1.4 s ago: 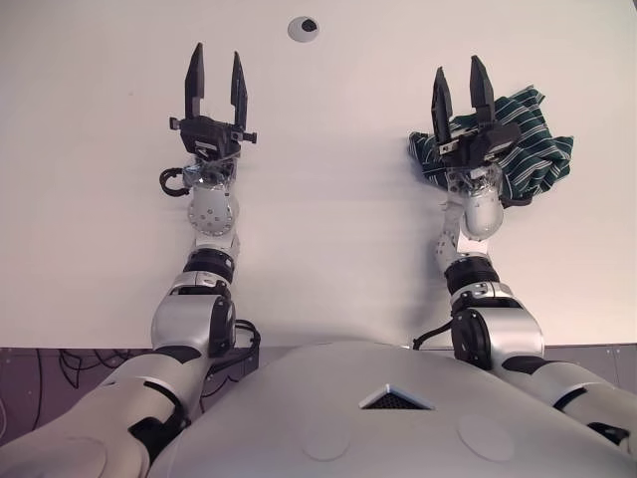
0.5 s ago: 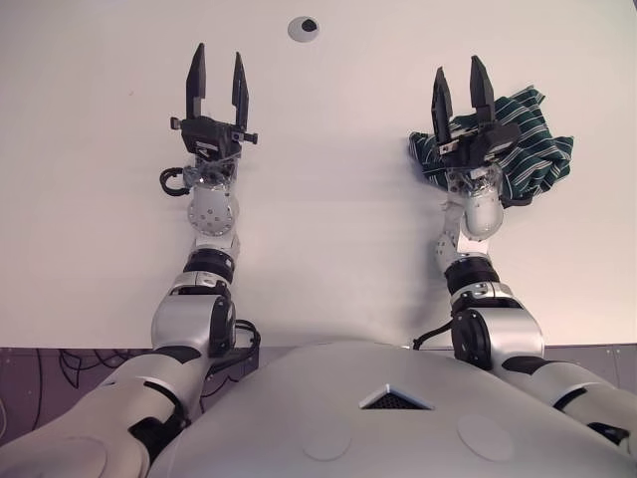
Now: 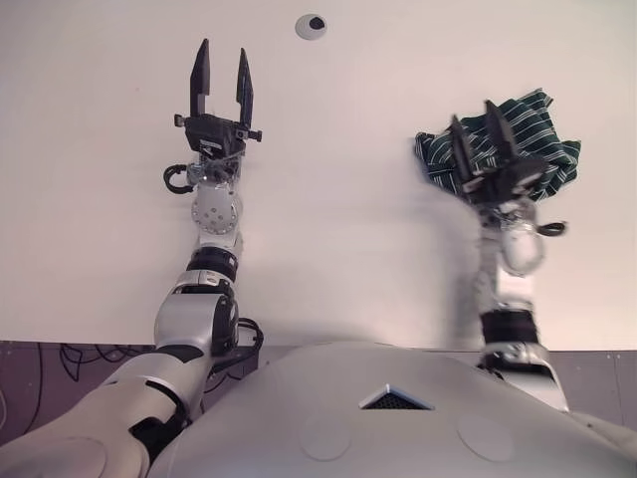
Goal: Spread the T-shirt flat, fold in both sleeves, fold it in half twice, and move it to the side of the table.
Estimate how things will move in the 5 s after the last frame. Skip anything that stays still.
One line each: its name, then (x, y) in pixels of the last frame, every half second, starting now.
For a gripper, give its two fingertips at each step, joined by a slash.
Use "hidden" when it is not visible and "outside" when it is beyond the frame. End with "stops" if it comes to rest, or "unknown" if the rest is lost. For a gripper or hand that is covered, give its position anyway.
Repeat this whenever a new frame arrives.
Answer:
green striped T-shirt: (501, 149) (471, 168) (442, 187) (418, 202) (420, 202) (421, 202) (422, 201) (361, 177) (345, 221) (344, 235) (338, 217)
left gripper: (206, 38)/(243, 48) (252, 81)/(281, 95) (297, 125)/(319, 142) (335, 162)/(350, 182) (345, 176)/(356, 190) (355, 189)/(361, 197) (361, 187)/(365, 192) (337, 119)/(341, 126) (325, 275)/(324, 283) (326, 324)/(323, 331) (254, 210)/(253, 217)
right gripper: (454, 115)/(488, 100) (442, 140)/(471, 122) (431, 166)/(454, 144) (424, 183)/(444, 158) (437, 165)/(458, 140) (449, 147)/(472, 122) (457, 136)/(481, 111) (457, 124)/(483, 99) (438, 124)/(462, 97) (356, 196)/(367, 173) (406, 249)/(400, 224)

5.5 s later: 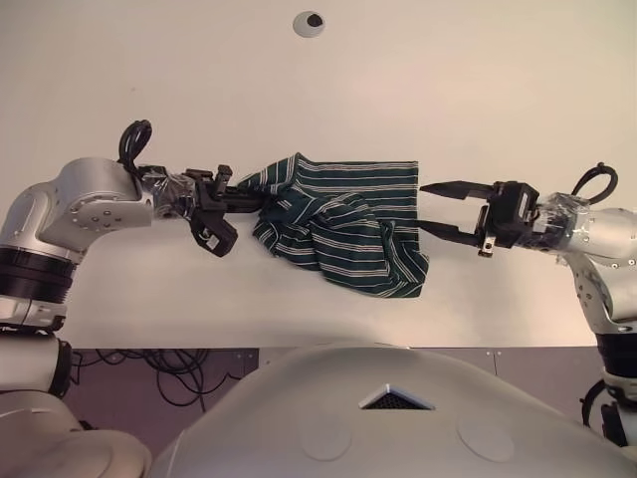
green striped T-shirt: (342, 222) (344, 221) (344, 221) (344, 221) (344, 221) (340, 227) (335, 234) (330, 241) (337, 244) (343, 245) (344, 246)
left gripper: (276, 196)/(275, 203) (286, 203)/(284, 226) (289, 206)/(285, 243) (255, 199)/(252, 236) (253, 192)/(253, 225) (260, 230)/(260, 256) (267, 280)/(265, 298) (273, 329)/(271, 339) (260, 290)/(258, 298) (253, 260)/(252, 268) (258, 263)/(256, 271)
right gripper: (414, 223)/(419, 188) (417, 224)/(423, 190) (419, 224)/(425, 190) (419, 223)/(426, 190) (418, 221)/(425, 189) (404, 218)/(411, 185) (388, 213)/(395, 181) (371, 209)/(378, 177) (378, 237)/(380, 206) (385, 245)/(382, 216) (355, 242)/(354, 225)

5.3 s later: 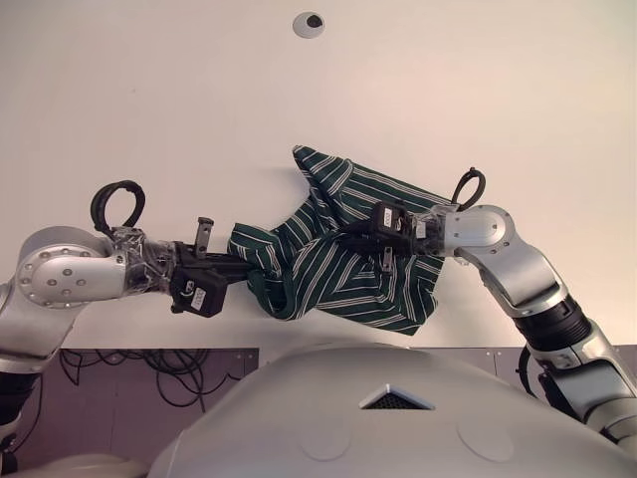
green striped T-shirt: (344, 246) (356, 155) (368, 63) (356, 9) (350, 22) (341, 134) (326, 235) (326, 239) (335, 202) (340, 178) (341, 178)
left gripper: (261, 265)/(259, 273) outside outside outside (221, 0)/(221, 0) (242, 168)/(241, 172) (258, 302)/(259, 320) (246, 214)/(253, 258) (264, 110)/(262, 137) (216, 84)/(228, 109) (191, 114)/(210, 136)
right gripper: (336, 241)/(337, 231) outside outside outside (500, 2)/(504, 0) (469, 157)/(473, 151) (451, 292)/(458, 273) (481, 243)/(497, 199) (402, 138)/(418, 107) (439, 93)/(468, 61) (471, 85)/(512, 47)

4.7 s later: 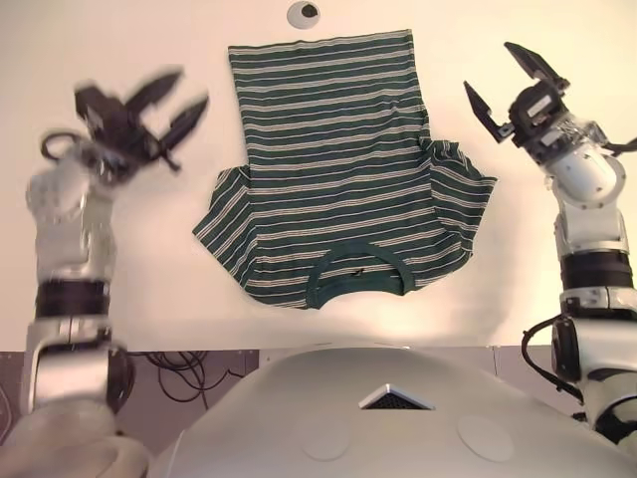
green striped T-shirt: (340, 177) (342, 179) (343, 180) (333, 183) (325, 185) (334, 182) (336, 181) (336, 181) (335, 180) (323, 181) (326, 181)
left gripper: (183, 70)/(208, 97) (197, 144)/(212, 162) (210, 218)/(216, 227) (197, 234)/(201, 240) (194, 228)/(197, 235) (263, 211)/(265, 220) (292, 213)/(298, 224) (293, 205)/(300, 226) (247, 247)/(251, 274) (244, 265)/(244, 287) (271, 259)/(269, 287)
right gripper: (465, 81)/(505, 43) (476, 88)/(517, 50) (487, 95)/(530, 56) (485, 99)/(528, 61) (481, 104)/(523, 67) (475, 159)/(502, 136) (469, 200)/(485, 191) (453, 210)/(459, 205) (443, 211)/(447, 205) (381, 225)/(387, 216) (399, 227)/(410, 210)

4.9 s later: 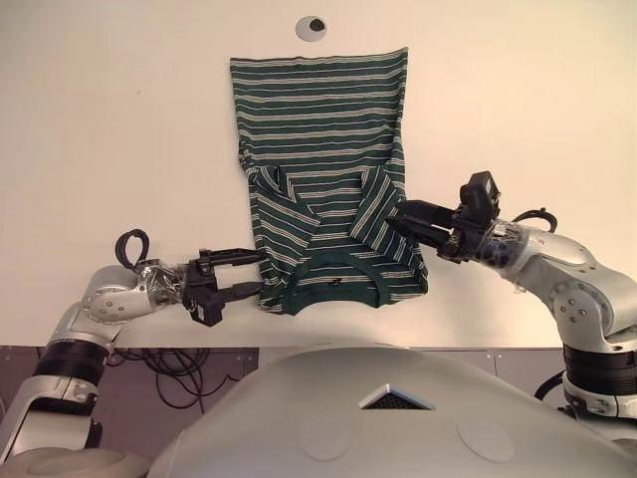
green striped T-shirt: (325, 180) (326, 182) (326, 188) (326, 194) (326, 209) (325, 214) (320, 195) (315, 176) (313, 169) stops
left gripper: (269, 256)/(266, 286) (282, 272)/(280, 293) (283, 287)/(281, 301) (284, 302)/(283, 309) (272, 298)/(271, 304) (253, 260)/(255, 269) (237, 188)/(245, 202) (221, 115)/(236, 134) (225, 97)/(241, 120) (244, 114)/(256, 141) (263, 130)/(272, 162)
right gripper: (385, 220)/(396, 205) (455, 254)/(465, 228) (438, 268)/(444, 250) (422, 283)/(424, 273) (435, 277)/(435, 268) (443, 242)/(446, 228) (413, 185)/(423, 163) (383, 127)/(399, 98) (381, 124)/(400, 89) (398, 155)/(415, 119) (415, 187)/(431, 148)

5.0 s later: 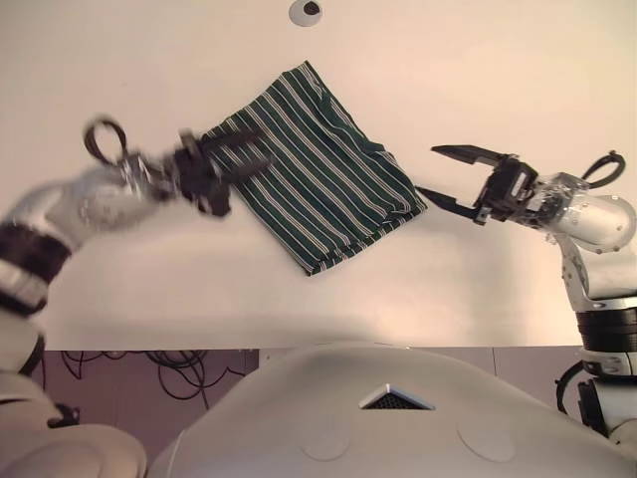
green striped T-shirt: (313, 170) (313, 173) (313, 177) (315, 183) (316, 188) (335, 224) (346, 235) (341, 210) (342, 200) (350, 184) (478, 137)
left gripper: (263, 130)/(272, 162) (287, 206)/(294, 231) (304, 255)/(308, 273) (309, 261)/(311, 274) (314, 268)/(315, 275) (310, 287)/(310, 294) (295, 270)/(294, 277) (267, 206)/(268, 211) (235, 145)/(245, 149) (199, 65)/(226, 65) (163, 71)/(190, 60)
right gripper: (415, 187)/(431, 148) (420, 215)/(428, 184) (420, 232)/(423, 208) (412, 232)/(414, 215) (405, 232)/(404, 222) (422, 272)/(421, 259) (424, 261)/(424, 247) (399, 190)/(399, 174) (376, 169)/(381, 148) (346, 154)/(360, 136) (503, 100)/(524, 105)

